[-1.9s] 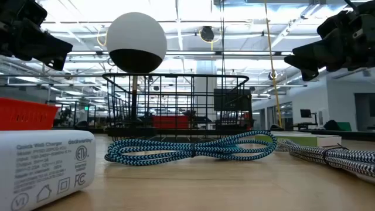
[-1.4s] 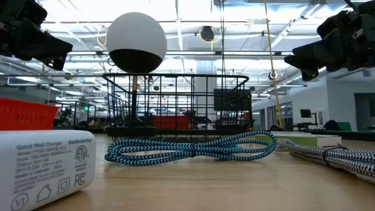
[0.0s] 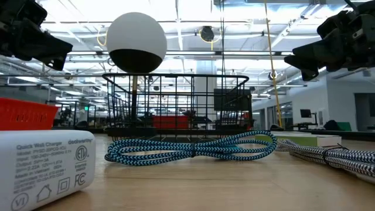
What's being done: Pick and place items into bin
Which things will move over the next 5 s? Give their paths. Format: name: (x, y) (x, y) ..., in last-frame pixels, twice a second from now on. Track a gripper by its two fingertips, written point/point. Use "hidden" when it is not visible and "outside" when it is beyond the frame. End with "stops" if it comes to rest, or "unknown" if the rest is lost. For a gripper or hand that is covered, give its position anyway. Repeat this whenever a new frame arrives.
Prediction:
blue braided cable: (191, 149) (191, 149) (191, 149) (191, 149) (191, 149) (191, 149) (191, 149) (191, 149) (191, 149) (190, 144) (171, 94)
left gripper: (73, 46)/(67, 50) (73, 46)/(67, 50) (73, 46)/(67, 50) outside outside outside (104, 1)/(88, 0) outside outside outside outside
right gripper: (284, 59)/(292, 50) (284, 55)/(292, 46) (281, 45)/(289, 32) (286, 34)/(298, 18) (269, 26)/(291, 12) (227, 31)/(258, 27) (235, 88)/(280, 76) (231, 99)/(265, 96) (229, 143)/(260, 159) (235, 151)/(248, 159) (212, 112)/(214, 117)

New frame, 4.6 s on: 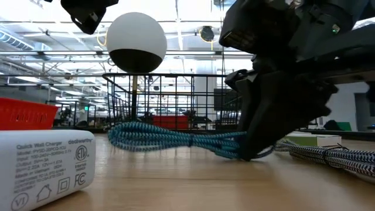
blue braided cable: (190, 142) (164, 77) (148, 40) (139, 26) (134, 22) (133, 24) (115, 17) hidden hidden hidden hidden
left gripper: outside outside outside (121, 8)/(112, 0) (121, 13)/(112, 0) (122, 16)/(117, 7) (104, 9)/(102, 4) outside outside outside outside
right gripper: (237, 152)/(244, 158) (202, 98)/(203, 103) (180, 65)/(178, 69) (169, 49)/(168, 53) (165, 41)/(163, 45) (164, 41)/(162, 45) (161, 38)/(163, 44) (158, 34)/(162, 41) (156, 30)/(161, 38) (159, 34)/(163, 42) (162, 41)/(166, 47)

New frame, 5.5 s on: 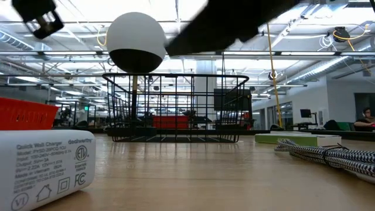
black and white braided cable: (330, 157) (330, 157) (330, 157) (323, 157) (286, 155) (249, 154) (218, 116) (206, 37) (217, 6) hidden hidden
right gripper: (166, 47)/(169, 53) (249, 51)/(283, 33) (285, 73)/(325, 59) (287, 104)/(316, 108) (280, 119)/(300, 123) (272, 135)/(284, 138) (260, 112)/(267, 115) (237, 40)/(243, 43) (208, 0)/(214, 0) (205, 1)/(209, 0) (202, 2)/(205, 0)

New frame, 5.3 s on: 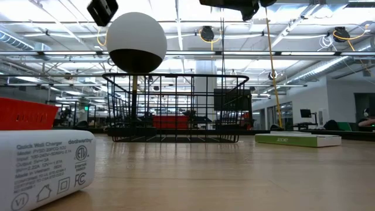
black and white braided cable: hidden hidden hidden (2, 38) hidden hidden (8, 98) stops
left gripper: outside outside outside outside outside outside outside outside (94, 87)/(12, 59) (93, 96)/(9, 70) (91, 110)/(3, 88)
right gripper: (200, 2)/(202, 0) (200, 4)/(203, 0) (206, 8)/(207, 0) (211, 0)/(212, 0) (212, 5)/(213, 2) (213, 14)/(215, 8) (215, 23)/(217, 16) (214, 32)/(216, 25) (214, 41)/(215, 35) (217, 50)/(219, 44) (223, 61)/(225, 54)

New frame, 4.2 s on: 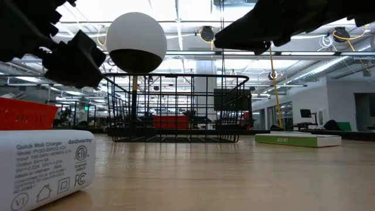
left gripper: (94, 87)/(12, 59) (92, 101)/(6, 77) (91, 116)/(1, 96) (159, 95)/(124, 33) (105, 103)/(70, 85) (69, 67)/(9, 58) (68, 62)/(0, 56) (43, 103)/(0, 101) (52, 128)/(0, 127) (80, 145)/(10, 141) (115, 155)/(45, 145)
right gripper: (214, 44)/(215, 38) (220, 54)/(221, 48) (226, 65)/(228, 58) (226, 66)/(228, 58) (232, 70)/(237, 60) (236, 78)/(241, 69) (258, 97)/(261, 97) (274, 93)/(278, 96) (280, 94)/(284, 99) (284, 95)/(288, 100) (288, 88)/(292, 93)

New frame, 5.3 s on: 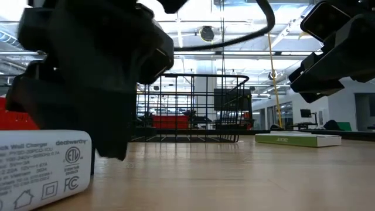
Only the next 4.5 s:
white wall charger: (40, 170) (26, 172) (15, 175) (15, 175) (15, 175) (15, 175) (27, 176) (40, 177) (45, 177) (60, 177)
left gripper: (115, 159)/(73, 158) (12, 147)/(0, 147) (0, 132)/(0, 135) (23, 103)/(0, 104) (45, 74)/(0, 72) (68, 45)/(0, 41) (69, 77)/(0, 74) (70, 109)/(0, 107) (71, 134)/(0, 132) (95, 164)/(0, 164)
right gripper: (291, 86)/(294, 90) (296, 83)/(301, 88) (295, 83)/(301, 88) (291, 85)/(295, 90) (286, 87)/(290, 92) (281, 89)/(285, 94) (285, 88)/(289, 93) (289, 87)/(293, 92) (290, 87)/(294, 91) (291, 89)/(295, 94)

